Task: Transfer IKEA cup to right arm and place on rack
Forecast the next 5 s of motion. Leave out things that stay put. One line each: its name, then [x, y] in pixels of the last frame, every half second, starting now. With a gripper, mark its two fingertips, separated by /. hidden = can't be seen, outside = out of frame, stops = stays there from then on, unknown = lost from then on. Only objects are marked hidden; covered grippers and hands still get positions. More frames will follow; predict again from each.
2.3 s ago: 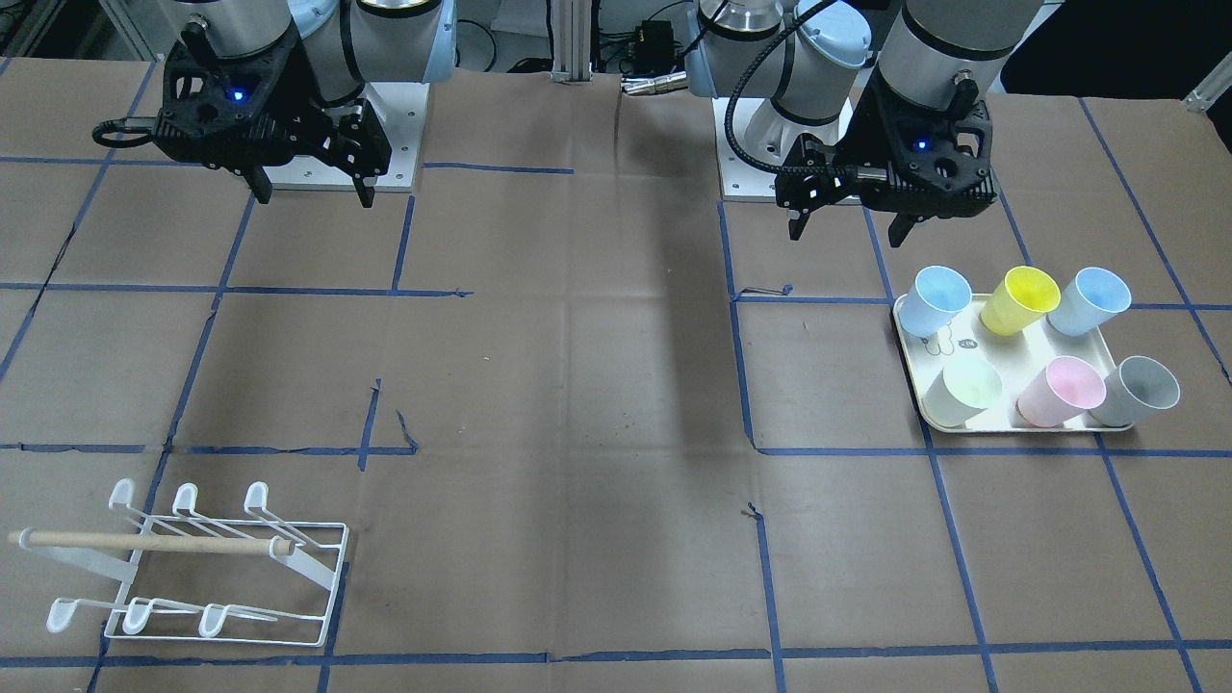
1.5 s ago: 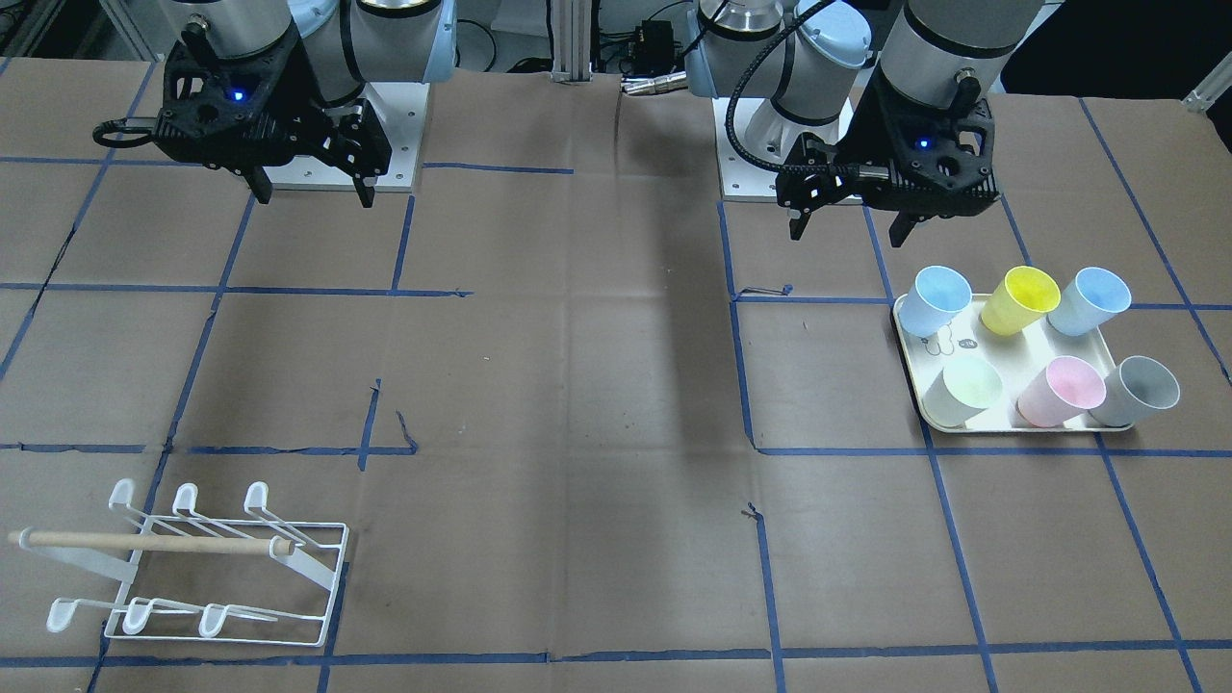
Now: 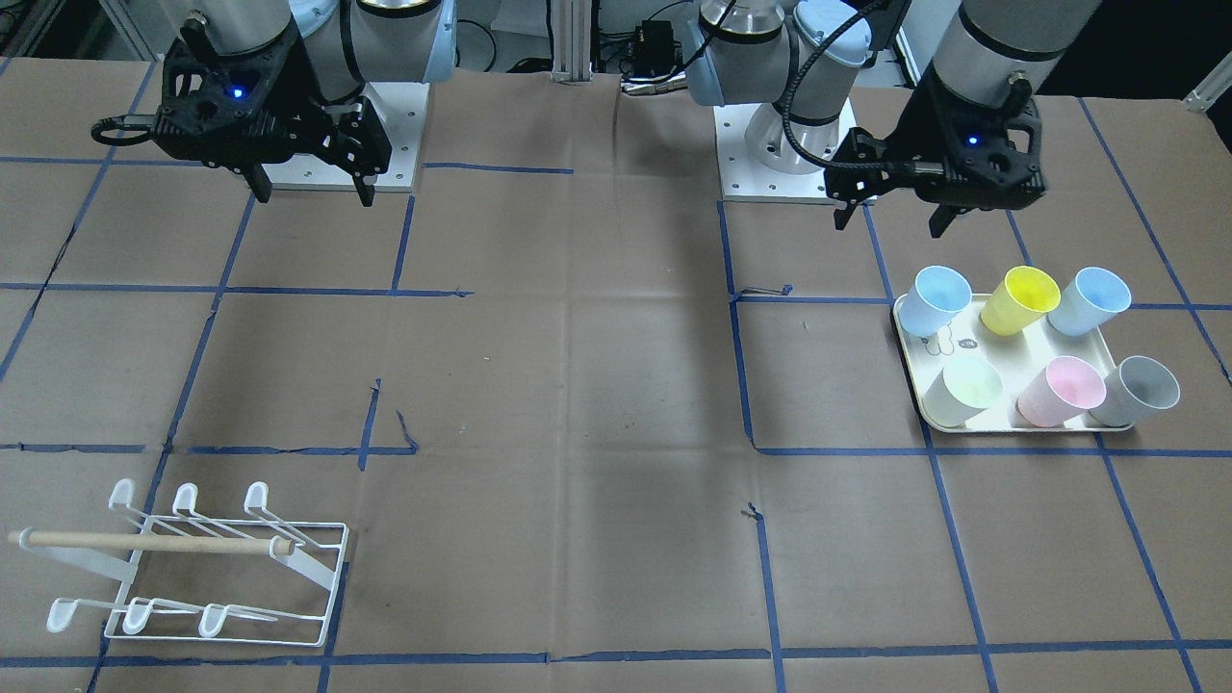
white cup: [961, 393] [961, 393] [961, 393] [961, 393] [961, 393] [961, 393] [963, 393] [976, 395] [990, 397] [1018, 383] [1072, 339]
robot's left gripper: [949, 238]/[864, 232] [1034, 263]/[955, 260] [1024, 305]/[950, 303] [990, 347]/[922, 346] [982, 369]/[919, 369] [978, 376]/[915, 377] [975, 385]/[917, 385] [962, 390]/[939, 391] [964, 393]/[962, 393] [1003, 368]/[1000, 368] [1053, 321]/[1050, 321]

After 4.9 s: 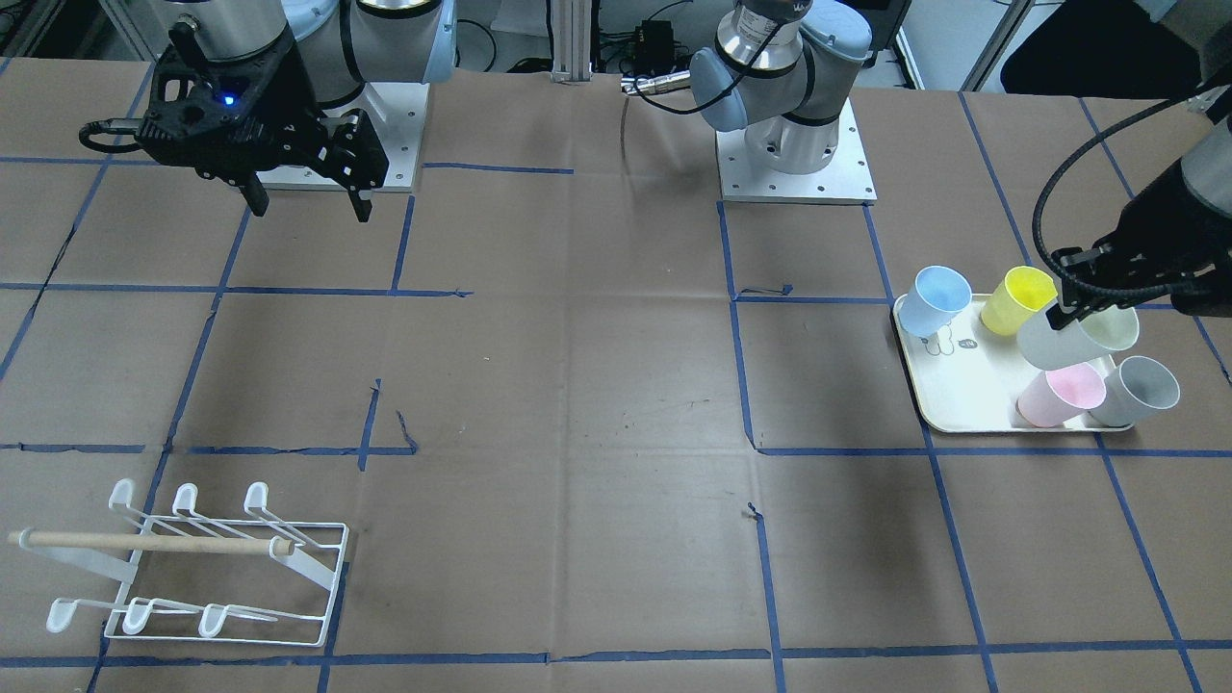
white cup: [1076, 337] [1040, 350] [958, 377] [868, 407] [783, 412] [703, 394] [624, 375] [615, 375] [613, 378] [609, 377] [597, 370]
robot's left gripper: [1051, 324]/[1049, 324] [1024, 317]/[1022, 316] [964, 370]/[962, 369] [833, 389]/[831, 387] [720, 344]/[718, 342] [662, 321]/[661, 318] [615, 330]/[614, 328] [610, 330]/[609, 328] [610, 334]/[609, 332] [605, 334]/[603, 332] [585, 323]/[584, 320]
robot's right gripper: [365, 213]/[272, 209] [344, 265]/[250, 255] [373, 287]/[294, 286] [400, 295]/[352, 298] [417, 281]/[405, 296] [468, 288]/[476, 305] [491, 320]/[499, 330] [449, 347]/[465, 353] [495, 356]/[515, 348] [528, 352]/[542, 342] [541, 354]/[553, 344]

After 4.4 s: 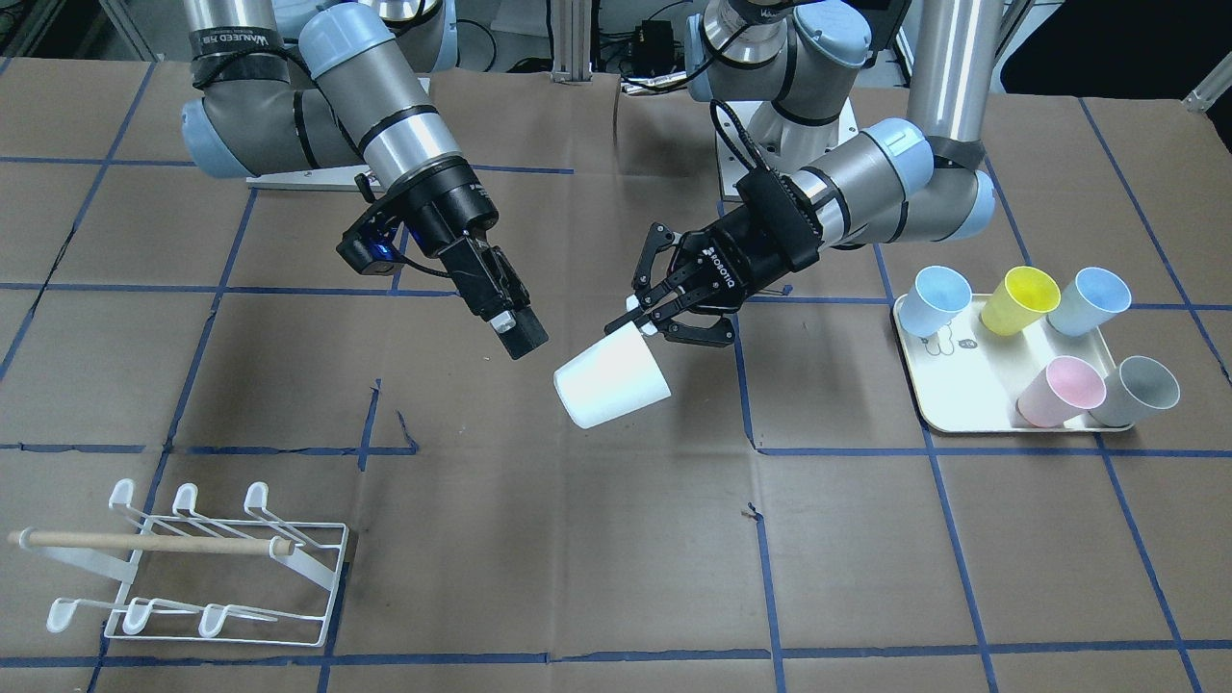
white cup: [612, 379] [601, 372] [589, 364] [586, 362] [586, 363] [587, 364] [588, 362] [590, 359] [591, 358] [590, 359] [543, 387]
robot's left gripper: [609, 337]/[607, 335] [588, 325]/[587, 322] [584, 321]/[582, 319] [584, 319]/[583, 317] [584, 319]/[583, 317] [585, 320]/[582, 315] [586, 321]/[581, 313] [588, 323]/[580, 311] [609, 338]/[576, 283] [693, 350]/[645, 278] [754, 387]/[698, 310]
robot's right gripper: [519, 356]/[535, 346] [537, 351]/[550, 342] [553, 361]/[562, 350] [563, 378]/[571, 365] [565, 385]/[573, 371] [568, 389]/[575, 376] [572, 391]/[577, 379] [577, 391]/[581, 381] [576, 391]/[580, 381] [576, 391]/[580, 381] [565, 400]/[569, 392]

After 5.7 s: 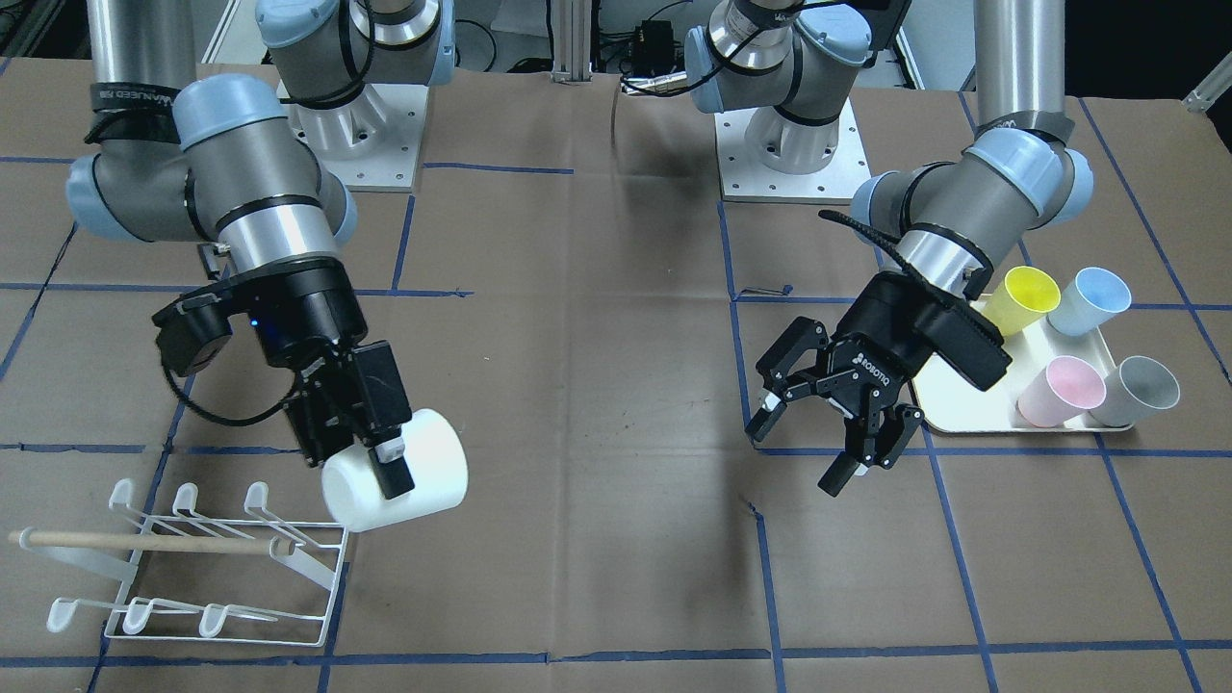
white cup: [395, 472] [299, 537] [203, 603] [150, 643] [163, 641] [185, 637] [212, 630] [231, 626] stops
robot's left gripper: [821, 492]/[754, 445] [826, 495]/[746, 485] [868, 372]/[782, 371] [888, 277]/[798, 274] [883, 253]/[794, 247] [918, 232]/[836, 225] [1002, 214]/[927, 205] [1028, 209]/[954, 203] [1004, 236]/[936, 235] [970, 258]/[908, 262] [949, 274]/[889, 278]
robot's right gripper: [403, 491]/[369, 504] [260, 561]/[186, 581] [193, 632]/[101, 653] [178, 661]/[87, 678] [195, 656]/[109, 671] [216, 651]/[135, 666] [223, 646]/[145, 660] [236, 633]/[128, 651] [227, 632]/[117, 651] [209, 600]/[86, 623] [342, 513]/[216, 552]

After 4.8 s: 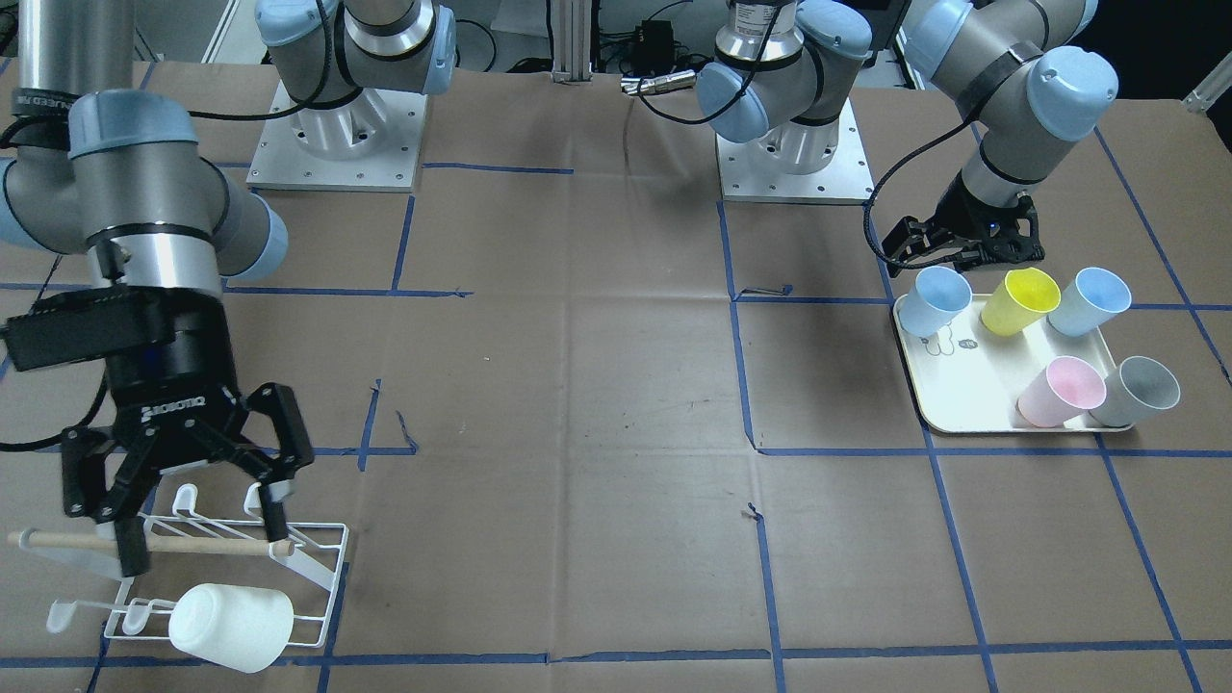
light blue cup: [934, 302] [934, 302] [934, 302] [950, 305] [975, 309] [1021, 326] [1079, 352] [1097, 383] [1024, 418] [914, 419] [804, 419]
robot's left gripper: [953, 268]/[893, 272] [946, 282]/[887, 286] [938, 289]/[884, 291] [927, 292]/[902, 294] [949, 298]/[947, 298] [1026, 283]/[1024, 284] [1111, 289]/[1109, 289] [1060, 360]/[1058, 359] [963, 396]/[961, 395] [863, 397]/[861, 395] [746, 376]/[745, 374]
robot's right gripper: [247, 554]/[118, 584] [461, 470]/[348, 517] [487, 457]/[410, 496] [474, 464]/[441, 482] [473, 470]/[448, 486] [473, 472]/[450, 493] [469, 476]/[455, 493] [471, 483]/[457, 499] [470, 489]/[461, 502] [445, 425]/[456, 437] [417, 374]/[433, 390]

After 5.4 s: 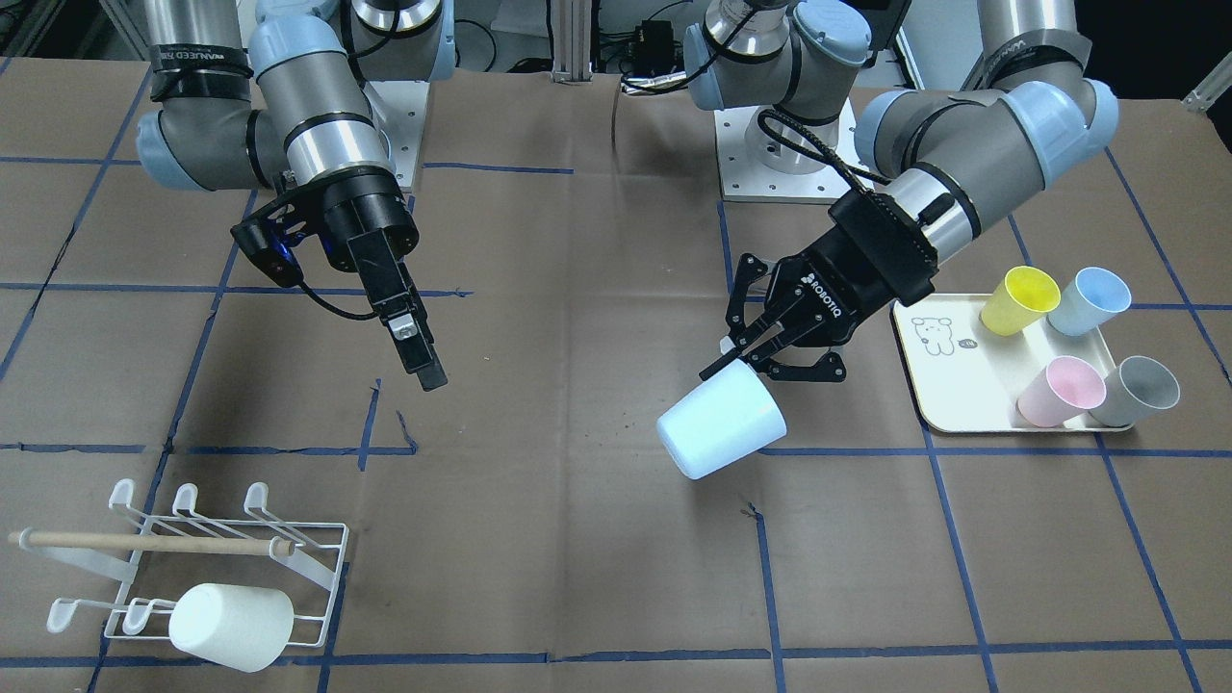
light blue cup: [722, 420] [660, 421] [598, 423] [572, 420] [564, 416] [556, 411] stops
robot's left gripper: [696, 392]/[694, 390] [620, 404]/[618, 402] [561, 389]/[559, 386] [543, 377]/[541, 374] stops
robot's right gripper: [425, 367]/[440, 384] [441, 362]/[455, 380] [447, 369]/[461, 384] [479, 384]/[483, 394] [494, 396]/[496, 405] [507, 409]/[507, 417] [528, 428]/[525, 434] [546, 443]/[540, 446] [552, 440]/[545, 444] stops

